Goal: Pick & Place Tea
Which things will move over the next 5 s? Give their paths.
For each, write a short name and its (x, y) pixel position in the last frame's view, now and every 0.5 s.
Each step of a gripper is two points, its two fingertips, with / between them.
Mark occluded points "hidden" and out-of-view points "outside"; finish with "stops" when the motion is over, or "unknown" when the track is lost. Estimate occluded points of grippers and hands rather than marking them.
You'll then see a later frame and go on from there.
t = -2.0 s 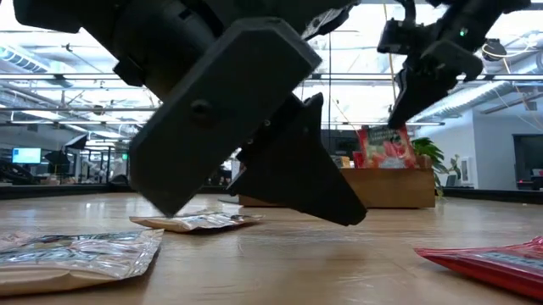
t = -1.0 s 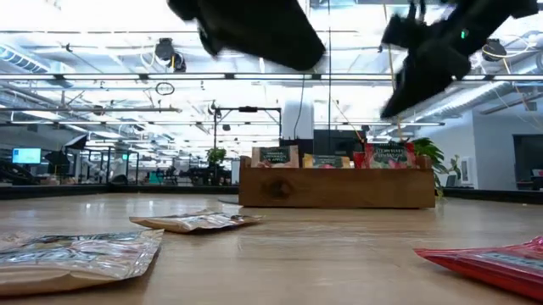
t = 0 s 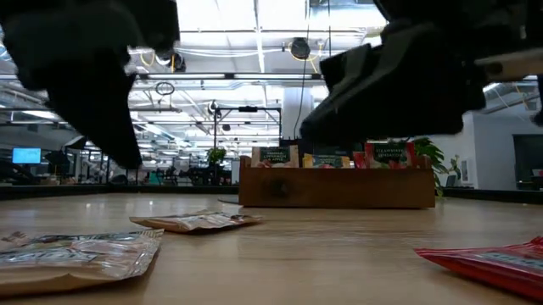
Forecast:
tan vanilla cinnamon apple tea packet: (197, 221) (204, 222) (212, 222) (234, 231) (228, 230) (226, 229) (225, 230) (224, 231) (219, 231) (213, 231) (208, 230)
tan foil tea packet: (68, 260) (68, 260) (68, 260) (67, 260) (64, 260) (60, 261) (55, 262) (50, 262) stops
robot's left gripper: (136, 172)/(138, 174) (158, 210)/(161, 212) (177, 237)/(180, 239) (198, 237)/(201, 237) (210, 221)/(213, 222) (219, 215)/(225, 214) (195, 228)/(199, 227) (222, 193)/(225, 189) (165, 207)/(166, 207) (156, 209)/(156, 209) (150, 212)/(149, 213)
robot's right gripper: (296, 128)/(294, 128) (300, 177)/(300, 177) (297, 184)/(297, 184) (290, 184)/(290, 184) (328, 175)/(328, 175) (269, 238)/(269, 238) (247, 226)/(247, 226) (247, 164)/(247, 164) (275, 196)/(275, 196) (279, 218)/(279, 218) (265, 174)/(265, 174)

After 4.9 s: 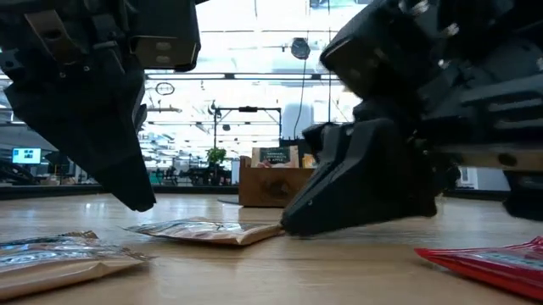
tan vanilla cinnamon apple tea packet: (208, 230) (206, 230) (194, 231) (182, 232) (170, 232) (178, 231) (206, 227) (253, 229) (263, 230) stops
robot's left gripper: (151, 212)/(150, 212) (156, 210)/(157, 210) (138, 201)/(138, 200) (117, 194)/(111, 189) (146, 242)/(147, 245) (158, 212)/(159, 214) (134, 188)/(133, 186) (147, 195)/(154, 190) (159, 218)/(171, 205) (170, 215)/(186, 199) (179, 212)/(198, 193)
robot's right gripper: (270, 219)/(270, 219) (254, 209)/(254, 209) (254, 215)/(254, 215) (204, 107)/(204, 107) (195, 236)/(195, 236) (247, 298)/(247, 298) (253, 273)/(253, 273) (271, 215)/(271, 215) (291, 165)/(291, 165) (302, 199)/(302, 199) (312, 214)/(312, 214)

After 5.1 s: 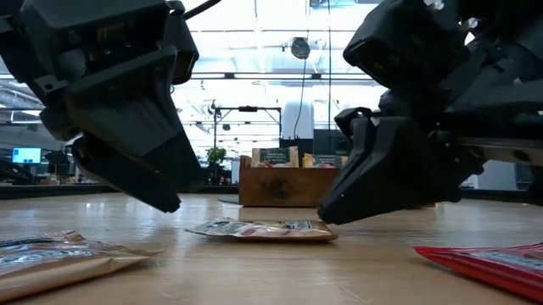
tan vanilla cinnamon apple tea packet: (263, 230) (243, 234) (244, 234) (180, 223) (195, 225) (199, 220) (218, 186) (231, 79) (247, 60) (259, 64) (289, 52)
robot's left gripper: (181, 212)/(201, 192) (184, 209)/(205, 188) (136, 232)/(138, 187) (130, 236)/(141, 185) (137, 253)/(151, 205) (174, 232)/(185, 216) (180, 211)/(180, 211) (197, 60)/(197, 60) (221, 83)/(221, 83) (233, 84)/(233, 84) (241, 64)/(241, 58)
robot's right gripper: (314, 216)/(314, 216) (294, 238)/(294, 238) (294, 168)/(294, 168) (280, 229)/(280, 229) (276, 247)/(276, 247) (276, 247)/(276, 247) (291, 222)/(291, 222) outside/(298, 11) (284, 9)/(275, 50) (275, 55)/(272, 69) (287, 59)/(287, 60)

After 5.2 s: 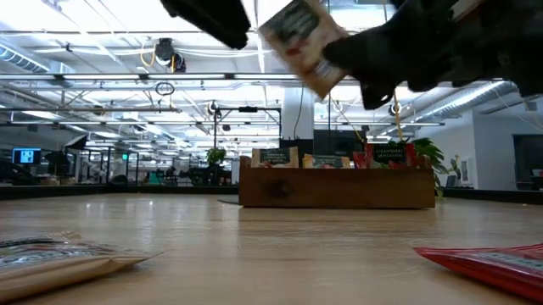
tan vanilla cinnamon apple tea packet: (307, 44) (363, 0) (372, 0) (340, 13) (288, 36) (279, 114) (277, 144) (274, 163) (273, 173) stops
robot's left gripper: (246, 49)/(247, 38) outside outside outside (284, 28)/(284, 28) (276, 107)/(276, 107) (272, 140)/(272, 140) (269, 162)/(268, 163) (269, 156)/(268, 162) (278, 135)/(280, 139) (343, 46)/(344, 31)
robot's right gripper: (320, 48)/(319, 49) outside outside (365, 3)/(364, 4) (354, 133)/(348, 141) (380, 128)/(372, 133) (376, 129)/(370, 132) (376, 128)/(370, 132) (376, 127)/(370, 130) (380, 127)/(373, 130) (440, 64)/(437, 64)

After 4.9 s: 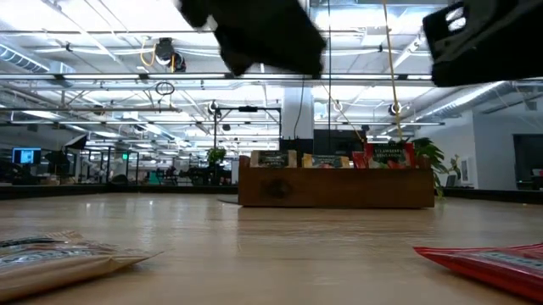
red strawberry tea packet: hidden hidden hidden hidden hidden hidden (506, 225) (494, 225) (482, 225) (475, 225) (475, 225)
robot's left gripper: (323, 79)/(325, 62) (366, 64)/(367, 61) (382, 92)/(386, 85) (415, 69)/(417, 67) (443, 141)/(458, 131) (416, 176)/(452, 151) (402, 190)/(439, 168) (383, 203)/(418, 186) (380, 204)/(414, 187) (381, 217)/(416, 199) (376, 222)/(412, 204)
robot's right gripper: (425, 71)/(424, 71) outside outside outside outside (482, 195)/(481, 195) outside outside outside outside (537, 208)/(536, 208)

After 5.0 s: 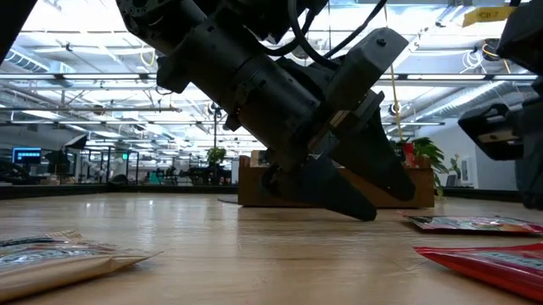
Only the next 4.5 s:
red strawberry tea packet: (475, 225) (454, 221) (445, 218) (443, 200) (432, 166) (421, 131) (424, 94) (449, 55) (474, 16) (483, 0)
robot's left gripper: (376, 222)/(412, 204) (376, 223)/(412, 205) (393, 215)/(425, 197) (402, 163)/(403, 162) (342, 75)/(342, 75) (374, 110)/(374, 110) (398, 95)/(399, 95) (353, 49)/(364, 39) outside outside
robot's right gripper: (537, 208)/(536, 208) (515, 255)/(514, 255) (499, 258)/(498, 257) (487, 224)/(486, 223) (450, 54)/(436, 63) (430, 68)/(398, 97) (402, 103)/(398, 107) (416, 106)/(416, 106) outside outside

